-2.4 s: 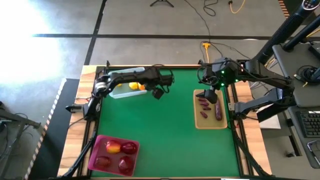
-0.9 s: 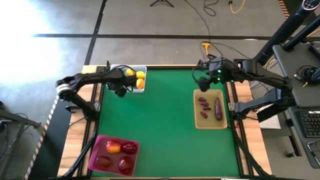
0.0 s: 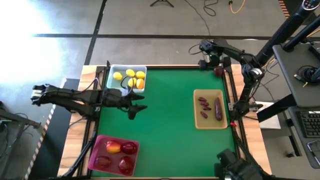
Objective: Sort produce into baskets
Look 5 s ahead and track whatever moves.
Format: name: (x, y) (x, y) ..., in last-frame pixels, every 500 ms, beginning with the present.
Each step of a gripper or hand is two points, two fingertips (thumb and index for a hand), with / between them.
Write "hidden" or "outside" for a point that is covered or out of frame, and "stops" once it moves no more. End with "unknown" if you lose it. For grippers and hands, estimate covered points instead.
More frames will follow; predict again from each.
dark red plum: (218, 71) (218, 71) (215, 71) (206, 72) (194, 75) (181, 87) (165, 107) (159, 115) stops
human hand: outside (221, 169)/(232, 168) (219, 172)/(231, 166) (210, 177)/(222, 168) (204, 177)/(215, 171) outside outside outside outside outside outside
robot's left gripper: (144, 97)/(147, 105) (146, 96)/(148, 104) (143, 91)/(147, 98) (141, 89)/(146, 96) (133, 90)/(137, 97) (128, 88)/(133, 94) (126, 114)/(128, 122) (131, 108)/(135, 117) (149, 107)/(153, 117) (157, 111)/(161, 121) (159, 108)/(163, 119)
robot's right gripper: (208, 70)/(219, 69) (210, 67)/(221, 66) (212, 74)/(220, 71) (202, 74)/(210, 72) (190, 74)/(198, 71) (176, 88)/(181, 82) (160, 115)/(159, 107) (159, 121)/(160, 110) (170, 107)/(171, 94) (181, 100)/(184, 87) (184, 101)/(188, 88)

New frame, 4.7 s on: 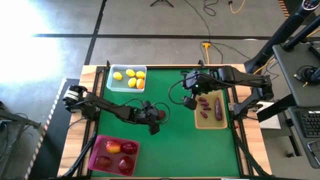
dark red plum: (160, 114) (160, 114) (160, 114) (161, 115) (164, 115) hidden hidden hidden (111, 160) stops
robot's left gripper: (158, 111)/(162, 121) (160, 108)/(164, 118) (162, 105)/(166, 116) (160, 110)/(163, 120) (160, 110)/(163, 119) (152, 121)/(153, 130) (111, 161)/(114, 170) (106, 159)/(112, 169) (123, 145)/(131, 153) (155, 120)/(160, 126) (143, 102)/(143, 103)
robot's right gripper: (182, 99)/(185, 86) (184, 102)/(188, 89) (184, 105)/(189, 92) (188, 105)/(191, 92) (191, 107)/(193, 94) (196, 107)/(197, 93) (198, 107)/(197, 92) (207, 114)/(205, 99) (217, 118)/(213, 102) (203, 128)/(198, 117) (191, 93)/(191, 92)

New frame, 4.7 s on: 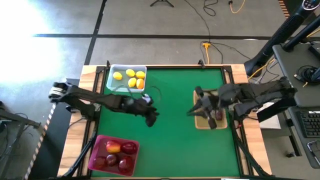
robot's left gripper: (158, 111)/(160, 115) (137, 101)/(137, 102) (128, 99)/(129, 101) (125, 96)/(125, 98) (125, 97)/(126, 99) (126, 103)/(127, 106) (128, 106)/(128, 109) stops
robot's right gripper: (190, 116)/(189, 115) (193, 89)/(194, 89) (192, 95)/(192, 95) (200, 96)/(200, 95) (205, 98)/(205, 98) (202, 102)/(202, 102) stops

